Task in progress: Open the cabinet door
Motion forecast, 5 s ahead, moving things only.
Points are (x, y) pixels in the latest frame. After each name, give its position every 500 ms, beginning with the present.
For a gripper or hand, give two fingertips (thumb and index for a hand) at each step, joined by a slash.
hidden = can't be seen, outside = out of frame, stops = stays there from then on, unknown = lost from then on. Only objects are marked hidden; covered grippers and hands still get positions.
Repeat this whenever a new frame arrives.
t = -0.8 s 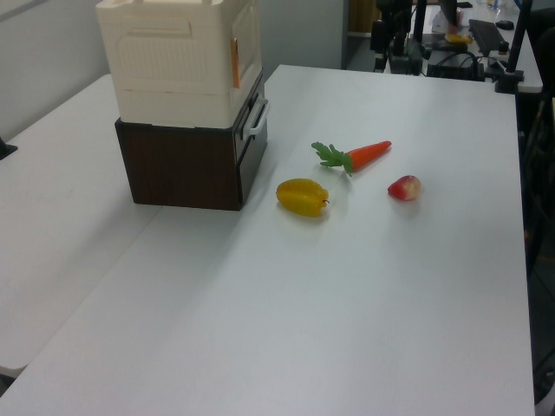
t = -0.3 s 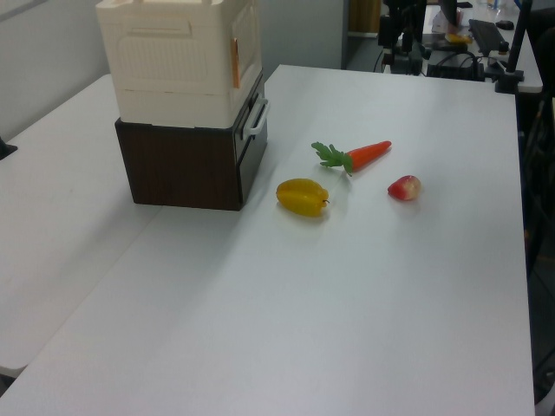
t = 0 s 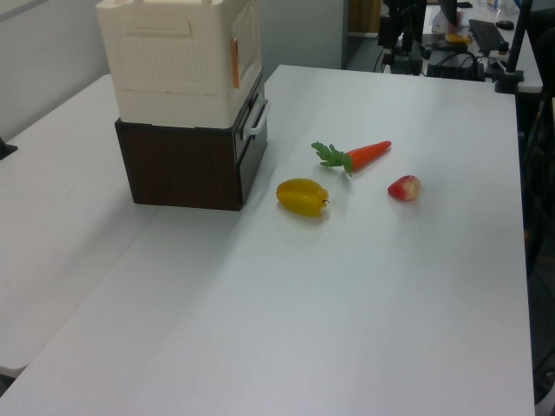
cream cabinet door with orange handle: (245, 46) (245, 46) (245, 46) (245, 46) (245, 46) (243, 45) (241, 44) (245, 45) (248, 45) (264, 44) (284, 41)
human hand: outside outside (550, 30)/(553, 35) (545, 26)/(550, 32) (540, 23)/(547, 29) (541, 24)/(548, 30) (543, 26)/(550, 32) (547, 29)/(553, 35) (550, 30)/(553, 36) outside outside
gripper: (407, 53)/(390, 66) (396, 57)/(382, 67) (339, 61)/(326, 68) (282, 49)/(268, 57) (249, 45)/(235, 55) (232, 55)/(225, 59) (229, 53)/(225, 55) (236, 57)/(232, 59) (243, 58)/(239, 60) (275, 55)/(273, 57) (332, 54)/(323, 57)

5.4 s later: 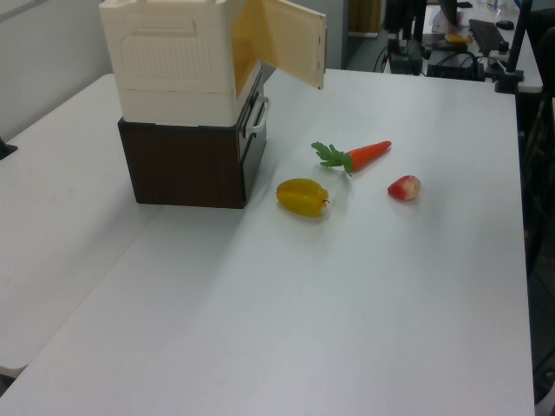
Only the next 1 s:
gripper: (408, 41)/(395, 52) (424, 31)/(411, 43) (417, 36)/(405, 48)

